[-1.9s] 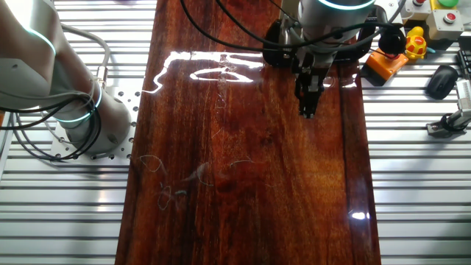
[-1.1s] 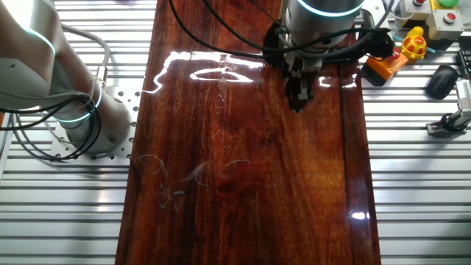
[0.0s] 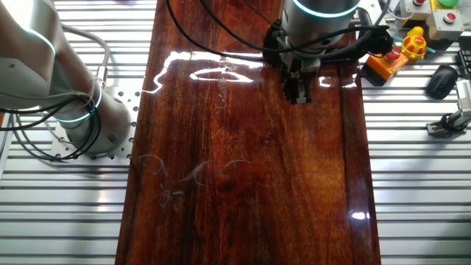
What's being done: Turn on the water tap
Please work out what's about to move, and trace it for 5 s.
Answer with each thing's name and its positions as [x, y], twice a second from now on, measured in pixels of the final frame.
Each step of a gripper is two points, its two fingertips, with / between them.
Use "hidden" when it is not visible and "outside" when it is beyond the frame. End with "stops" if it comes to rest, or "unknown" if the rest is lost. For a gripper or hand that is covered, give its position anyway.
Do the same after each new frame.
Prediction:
black robot gripper: [300, 102]/[295, 79] [303, 103]/[293, 80] [306, 100]/[291, 79] [296, 80]/[283, 60] [284, 68]/[278, 47] [282, 60]/[279, 40] [281, 52]/[278, 33] [281, 46]/[278, 26] [283, 44]/[280, 24] [290, 40]/[283, 21] [294, 38]/[284, 20]

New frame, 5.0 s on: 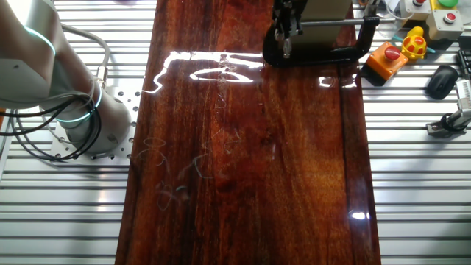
small chrome tap handle: [287, 34] [287, 34] [287, 34] [287, 34] [286, 32] [286, 29] [286, 27] stops
black robot gripper: [294, 38]/[284, 20] [297, 37]/[285, 19] [303, 34]/[288, 18] [306, 33]/[287, 18] [310, 32]/[288, 19] [315, 30]/[289, 19] [318, 28]/[291, 19] [320, 27]/[292, 19] [324, 26]/[294, 20] [327, 21]/[297, 17] [327, 21]/[297, 17]

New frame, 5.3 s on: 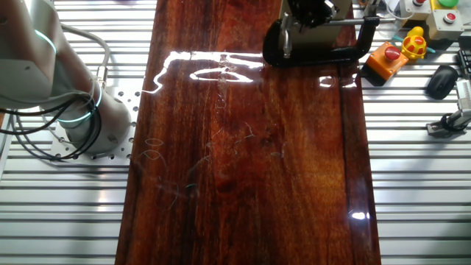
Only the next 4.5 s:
black robot gripper: [327, 21]/[297, 17] [326, 21]/[296, 17] [326, 21]/[296, 17] [326, 21]/[296, 17] [326, 21]/[296, 17] [324, 28]/[294, 23] [322, 34]/[292, 29] [321, 37]/[291, 31] [322, 40]/[293, 31] [323, 68]/[297, 55]

